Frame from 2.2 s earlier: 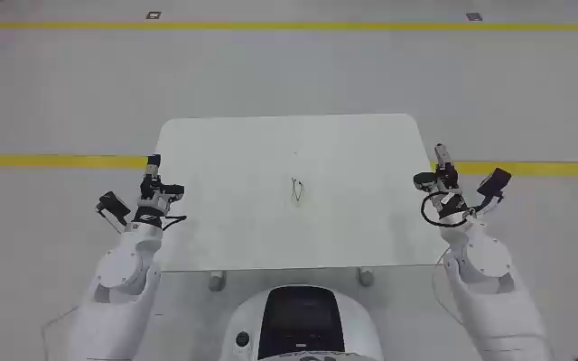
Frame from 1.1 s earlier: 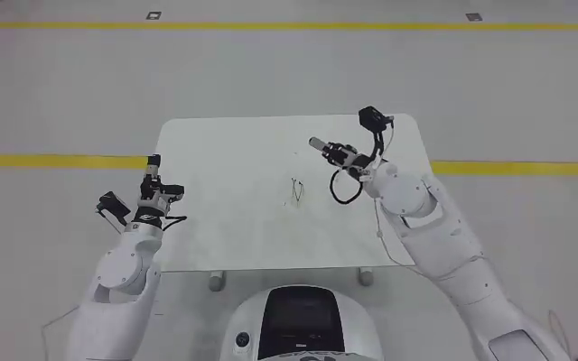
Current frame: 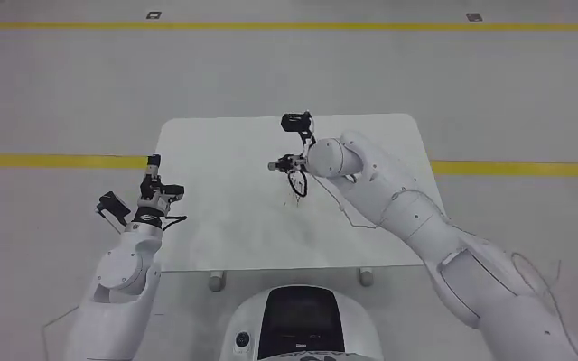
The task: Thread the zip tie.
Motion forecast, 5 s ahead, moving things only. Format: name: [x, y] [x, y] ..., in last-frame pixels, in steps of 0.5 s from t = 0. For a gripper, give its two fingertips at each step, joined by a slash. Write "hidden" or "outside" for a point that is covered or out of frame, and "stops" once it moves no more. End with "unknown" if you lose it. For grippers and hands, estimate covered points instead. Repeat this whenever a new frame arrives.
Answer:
robot's right gripper: [266, 166]/[310, 163] [268, 175]/[312, 171] [264, 186]/[308, 178] [261, 187]/[304, 179] [257, 183]/[300, 184] [259, 181]/[301, 182] [271, 179]/[298, 181] [287, 184]/[287, 184] [289, 187]/[290, 187] [289, 191]/[289, 191] [291, 195]/[291, 195]

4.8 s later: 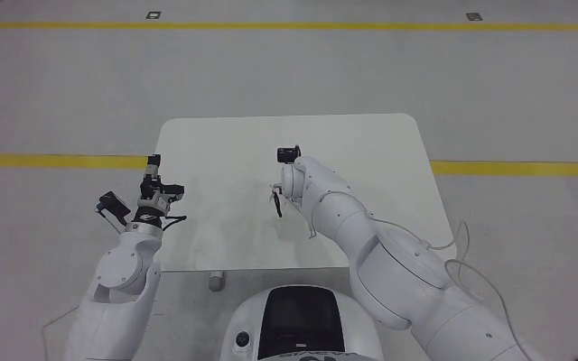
robot's right gripper: [290, 193]/[290, 193] [293, 198]/[294, 198] [295, 202]/[295, 202] [294, 203]/[295, 203] [288, 200]/[292, 199] [290, 199]/[296, 199] [293, 202]/[295, 202] [293, 203]/[296, 203] [294, 205]/[297, 204] stops

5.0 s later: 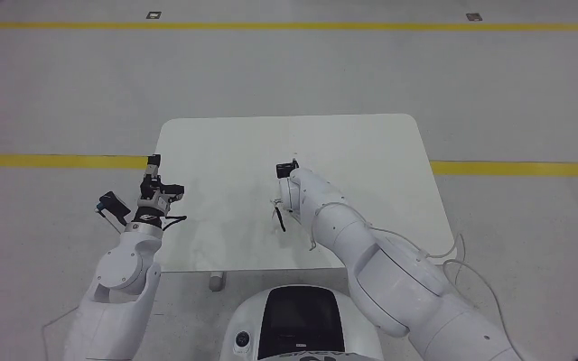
black zip tie: hidden hidden hidden hidden [291, 189] [292, 187] [290, 180] [287, 176] [286, 168] [282, 162] [278, 157]
robot's right gripper: [294, 208]/[296, 208] [296, 206]/[296, 205] [292, 199]/[292, 199] [291, 194]/[292, 194] [287, 191]/[288, 191] [287, 189]/[287, 189] [287, 181]/[288, 181] [285, 179]/[285, 179] [284, 171]/[284, 171] [283, 169]/[283, 169] [274, 158]/[274, 159]

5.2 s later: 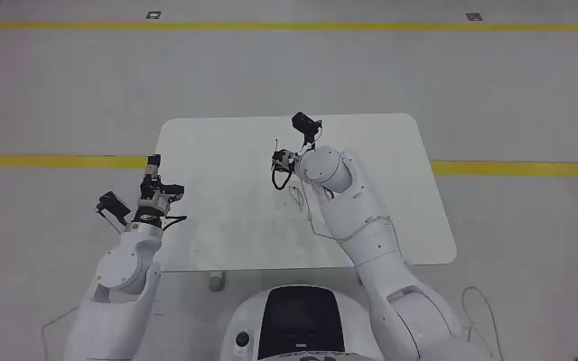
black zip tie: [276, 155] [275, 154] [275, 153] [272, 153] [267, 153] [261, 154] [251, 156] [249, 156] [248, 155] stops
robot's left gripper: [174, 187]/[153, 156] [153, 169]/[178, 160] [152, 156]/[203, 168] [164, 152]/[220, 179] [179, 148]/[220, 183] [198, 149]/[231, 188] [207, 144]/[234, 184] [212, 144]/[237, 184] [214, 143]/[239, 184] [229, 154]/[238, 170] [232, 157]/[239, 170]
robot's right gripper: [273, 158]/[274, 158] [273, 154]/[273, 155] [271, 155]/[272, 155] [269, 155]/[270, 156] [263, 153]/[263, 154] [260, 156]/[260, 156] [249, 158]/[249, 158] [246, 158]/[247, 158] stops

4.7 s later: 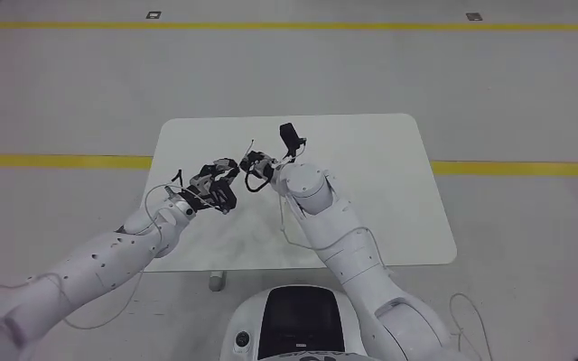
black zip tie: [245, 155] [243, 156] [242, 157] [242, 157] [239, 154] [230, 143] [231, 148] [231, 148] [231, 148] [226, 138] [209, 114]
robot's left gripper: [232, 158]/[237, 167] [232, 156]/[240, 171] [235, 162]/[236, 162] [234, 161]/[234, 161] [229, 157]/[229, 157] [218, 147]/[219, 147] [217, 152]/[218, 152] [217, 152]/[218, 152] [217, 152]/[218, 152] [210, 139]/[211, 139] [197, 120]/[197, 120]
robot's right gripper: [244, 156]/[244, 157] [242, 157]/[242, 157] [242, 158]/[242, 159] [240, 150]/[249, 162] [252, 132]/[272, 167] [266, 126]/[281, 164] [272, 127]/[284, 165] stops

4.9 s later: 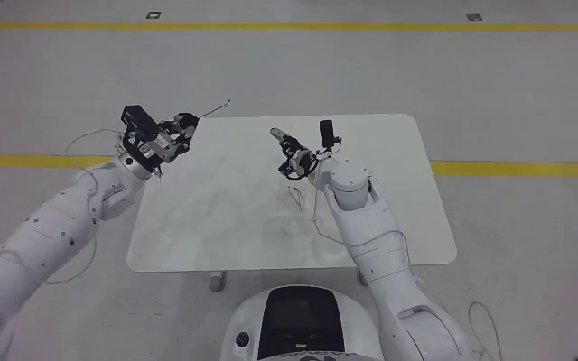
black zip tie: [210, 112] [206, 118] [201, 110] [207, 109] [202, 115] [198, 120] [203, 142] [208, 154] [213, 159] [216, 162] [219, 165]
robot's left gripper: [197, 117]/[198, 118] [192, 124]/[192, 125] [189, 115]/[189, 115] [195, 111]/[195, 111] [194, 113]/[194, 113] [187, 117]/[187, 117] [187, 146]/[187, 145] [190, 153]/[190, 153] [197, 156]/[196, 156] [201, 160]/[200, 159] [203, 164]/[203, 164]
robot's right gripper: [272, 127]/[284, 165] [272, 127]/[284, 165] [272, 127]/[284, 165] [272, 127]/[284, 165] [272, 127]/[284, 165] [272, 127]/[284, 165] [272, 127]/[284, 165] [271, 127]/[272, 168] [266, 128]/[261, 173] [262, 135]/[253, 182] [259, 138]/[250, 180]

